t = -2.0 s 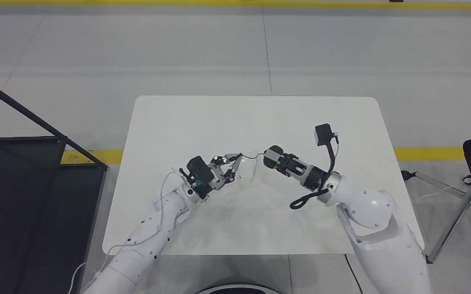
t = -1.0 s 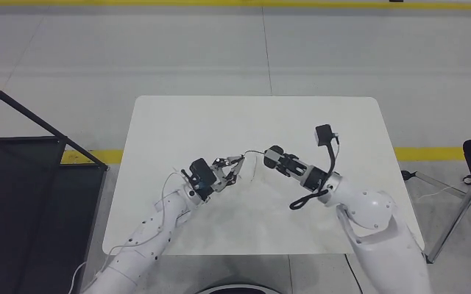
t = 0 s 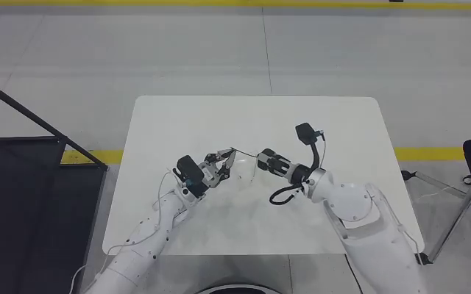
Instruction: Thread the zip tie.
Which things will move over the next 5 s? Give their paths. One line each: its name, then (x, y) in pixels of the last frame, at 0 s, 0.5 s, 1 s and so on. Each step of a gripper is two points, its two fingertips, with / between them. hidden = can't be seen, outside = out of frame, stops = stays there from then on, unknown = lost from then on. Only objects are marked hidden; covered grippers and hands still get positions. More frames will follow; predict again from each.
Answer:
robot's left gripper: (235, 148)/(235, 149) (237, 150)/(237, 150) (235, 149)/(235, 149) (234, 148)/(235, 148) (239, 149)/(239, 149) (240, 149)/(240, 150) (239, 149)/(240, 149) (240, 149)/(240, 150) (242, 152)/(242, 153) stops
robot's right gripper: (258, 155)/(258, 155) (258, 154)/(258, 154) (254, 152)/(262, 156) (255, 153)/(268, 162) (251, 155)/(260, 161) (250, 155)/(255, 158) (250, 157)/(252, 158) stops

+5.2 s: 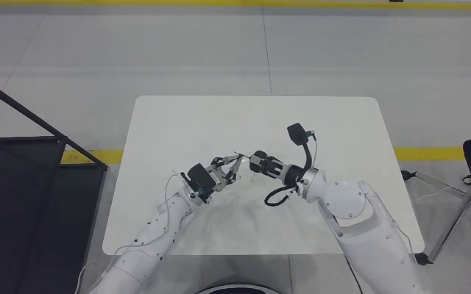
black zip tie: (247, 157) (247, 157) (237, 148) (233, 145) (234, 145) (234, 146) (234, 146) (232, 147) (231, 147) (233, 146) (237, 147)
robot's left gripper: (242, 154)/(242, 154) (243, 155)/(244, 155) (231, 141)/(231, 142) (231, 141)/(232, 141) (231, 141)/(232, 141) (231, 141)/(232, 141) (231, 141)/(232, 141) (235, 144)/(235, 144) (227, 137)/(227, 137) (232, 137)/(232, 138) (236, 139)/(236, 139)
robot's right gripper: (250, 157)/(251, 157) (251, 157)/(251, 157) (256, 149)/(270, 160) (258, 148)/(274, 161) (258, 148)/(274, 161) (258, 148)/(274, 161) (258, 148)/(274, 161) (257, 148)/(272, 159) (262, 158)/(270, 159) (251, 162)/(257, 159) (244, 157)/(248, 155)

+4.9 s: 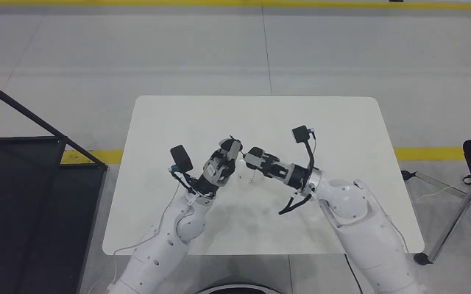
black zip tie: (238, 147) (236, 146) (237, 146) (237, 146) (237, 146) (238, 145) (239, 128) (247, 127) (248, 137) (247, 147) (246, 152)
robot's left gripper: (237, 139)/(237, 139) (234, 137)/(234, 137) (235, 137)/(235, 137) (235, 136)/(235, 136) (235, 136)/(235, 136) (235, 135)/(236, 136) (226, 132)/(243, 154) (212, 133)/(219, 155) (226, 145)/(221, 155) (230, 143)/(220, 149) (244, 152)/(212, 139)
robot's right gripper: (244, 156)/(248, 155) (245, 155)/(248, 154) (245, 154)/(248, 153) (243, 155)/(247, 153) (243, 155)/(244, 155) (244, 155)/(244, 155) (251, 150)/(251, 150) (261, 153)/(261, 153) (271, 166)/(271, 166) (270, 172)/(270, 172) (275, 176)/(275, 176)

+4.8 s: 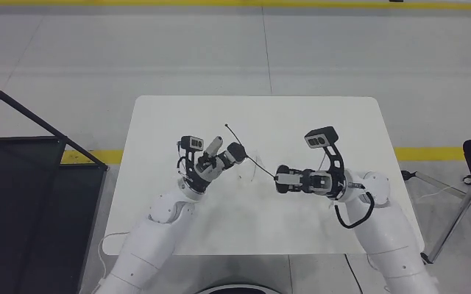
black zip tie: (247, 154) (244, 148) (244, 147) (245, 146) (245, 145) (242, 145) (240, 147) (239, 149) (239, 150) (241, 150) (249, 153)
robot's left gripper: (242, 148)/(217, 139) (241, 149)/(220, 146) (242, 144)/(234, 152) (241, 144)/(243, 158) (229, 144)/(240, 179) (226, 141)/(244, 180) (228, 150)/(243, 170) (226, 150)/(241, 166) (228, 150)/(241, 162) (234, 154)/(236, 156) (239, 159)/(239, 159)
robot's right gripper: (275, 178)/(275, 178) (271, 169)/(270, 169) (268, 168)/(267, 168) (269, 167)/(268, 167) (272, 164)/(271, 164) (268, 165)/(267, 165) (268, 165)/(267, 165) (266, 168)/(266, 168) (265, 168)/(264, 169) (265, 169)/(265, 169) (271, 164)/(271, 165)

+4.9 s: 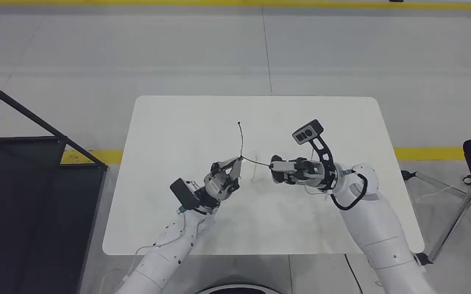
black zip tie: (247, 151) (258, 160) (271, 169) (275, 161) (272, 148) (263, 151) (255, 155) (250, 159) stops
robot's left gripper: (237, 157)/(238, 158) (246, 170)/(247, 170) (254, 185)/(254, 186) (255, 194)/(256, 194) (253, 194)/(253, 194) (218, 166)/(239, 191) (207, 159)/(247, 203) (223, 159)/(242, 178) (230, 155)/(245, 170) (240, 163)/(240, 163) (239, 163)/(240, 163)
robot's right gripper: (270, 165)/(270, 166) (278, 161)/(278, 161) (293, 156)/(292, 157) (305, 154)/(304, 154) (301, 154)/(301, 154) (294, 157)/(294, 157) (278, 162)/(278, 163) (274, 164)/(274, 164) (272, 168)/(272, 168) (272, 167)/(272, 167) (278, 161)/(278, 161)

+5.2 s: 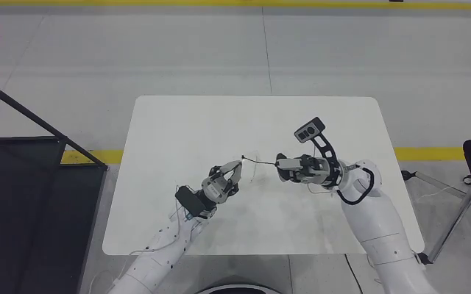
black zip tie: (252, 162) (251, 175) (252, 166) (252, 163) (256, 162) (254, 164) stops
robot's left gripper: (238, 161)/(241, 164) (191, 149)/(232, 187) (180, 150)/(213, 190) (180, 150)/(213, 190) (175, 140)/(203, 173) stops
robot's right gripper: (276, 163)/(275, 163) (269, 183)/(269, 183) (263, 174)/(263, 174) (262, 174)/(262, 174) (257, 175)/(257, 175) (255, 179)/(255, 178) (249, 185)/(249, 185) (247, 185)/(247, 185) (243, 186)/(250, 183) (239, 185)/(262, 175) (255, 175)/(291, 163)

